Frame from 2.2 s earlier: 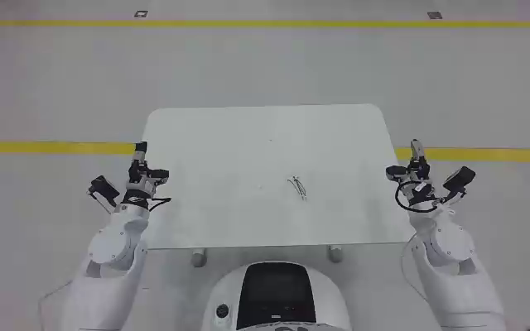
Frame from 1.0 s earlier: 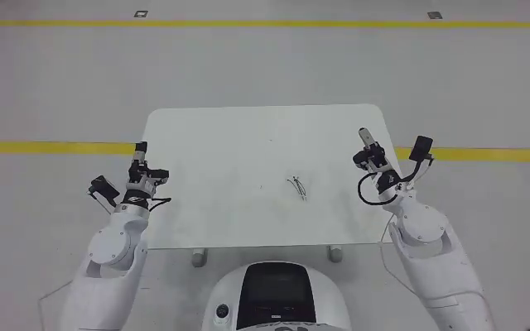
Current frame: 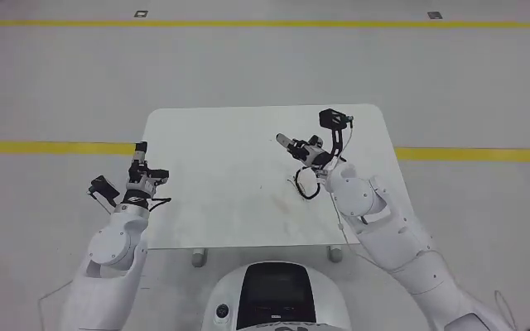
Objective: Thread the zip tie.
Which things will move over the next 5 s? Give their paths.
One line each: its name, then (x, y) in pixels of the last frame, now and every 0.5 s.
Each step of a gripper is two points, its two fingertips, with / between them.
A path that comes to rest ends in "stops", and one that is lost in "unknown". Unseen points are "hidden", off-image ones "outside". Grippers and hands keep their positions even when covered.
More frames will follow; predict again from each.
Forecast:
robot's right gripper: (275, 136)/(310, 143) (274, 157)/(314, 148) (275, 166)/(315, 152) (273, 178)/(312, 160) (268, 187)/(308, 170) (266, 190)/(305, 175) (266, 188)/(305, 176) (267, 189)/(305, 175) (270, 184)/(309, 171) (273, 184)/(311, 170) (274, 183)/(312, 168)

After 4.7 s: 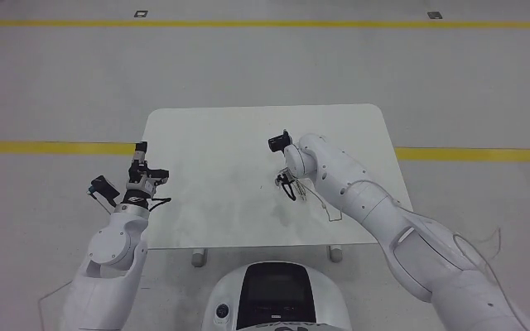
black zip tie: (300, 186) (300, 186) (300, 186) (300, 186) (300, 186) (300, 186) (300, 186) (299, 185) (298, 180) (296, 174) (295, 174)
robot's right gripper: (273, 184)/(311, 170) (276, 183)/(314, 167) (284, 182)/(304, 174) (290, 184)/(299, 180) (292, 184)/(297, 183) (294, 185)/(300, 183) (295, 186)/(300, 184) (296, 183)/(296, 183) (296, 180)/(296, 179) (294, 174)/(295, 174) (294, 172)/(294, 172)

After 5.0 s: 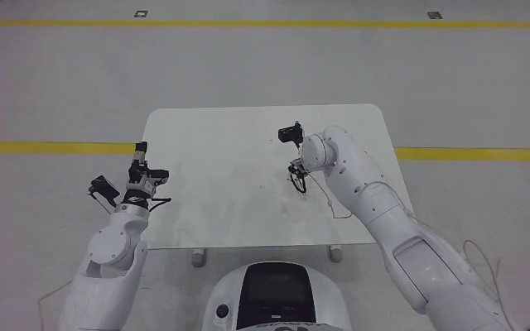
black zip tie: (295, 174) (272, 164) (268, 158) (259, 153) (253, 146) (255, 141) (256, 138) (256, 133) (256, 133) (254, 136) (254, 141)
robot's left gripper: (160, 172)/(141, 143) (160, 172)/(141, 143) (160, 164)/(168, 146) (164, 155)/(189, 150) (169, 151)/(203, 153) (169, 151)/(203, 153) (170, 151)/(204, 153) (191, 144)/(227, 157) (191, 144)/(227, 157) (208, 148)/(244, 165) (216, 145)/(251, 163)
robot's right gripper: (294, 172)/(294, 172) (270, 162)/(271, 162) (266, 153)/(267, 153) (258, 147)/(259, 147) (252, 142)/(253, 142) (253, 137)/(253, 138) (257, 134)/(257, 134) (257, 128)/(257, 129) (256, 128)/(257, 129) (255, 131)/(255, 132) (257, 135)/(257, 135)

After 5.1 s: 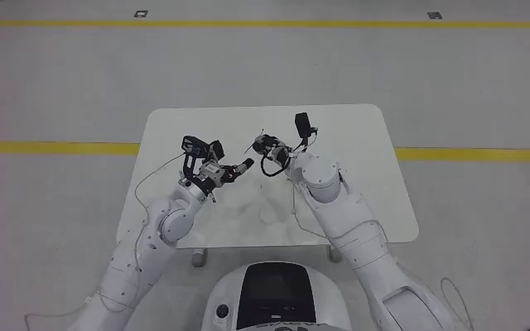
robot's left gripper: (218, 144)/(253, 162) (224, 140)/(258, 160) (225, 141)/(260, 161) (227, 142)/(261, 162) (239, 146)/(259, 158) (248, 150)/(258, 157) (251, 153)/(256, 156) (254, 155)/(255, 156) (249, 155)/(249, 156) stops
robot's right gripper: (255, 137)/(256, 138) (255, 143)/(256, 144) (255, 142)/(255, 142) (261, 139)/(261, 139) (262, 141)/(262, 141) (260, 144)/(260, 144) (259, 144)/(259, 145) (258, 146)/(259, 146) (260, 134)/(268, 154) (262, 129)/(273, 160) (262, 129)/(273, 160)

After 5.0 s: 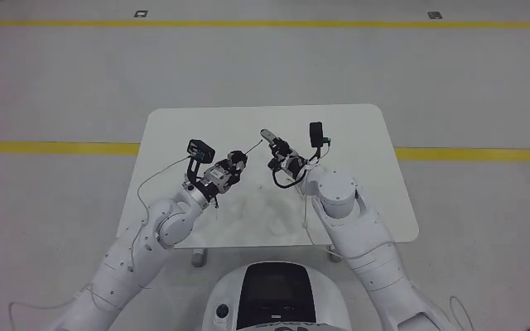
robot's right gripper: (262, 129)/(273, 160) (266, 128)/(280, 154) (268, 128)/(283, 152) (267, 128)/(280, 150) stops

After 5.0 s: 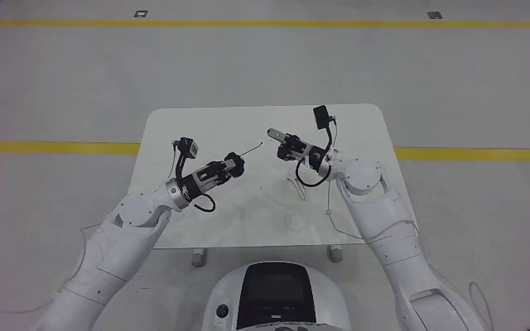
robot's left gripper: (242, 160)/(242, 160) (242, 162)/(242, 162) (239, 162)/(239, 162) (236, 164)/(236, 164) stops
robot's right gripper: (269, 130)/(280, 148) (266, 131)/(279, 140) (258, 146)/(275, 140) (250, 152)/(273, 138) (247, 157)/(271, 137) (247, 157)/(269, 138) (247, 156)/(260, 144) (249, 156)/(258, 147) (250, 154)/(255, 149) (253, 153)/(253, 152) (248, 159)/(259, 148)

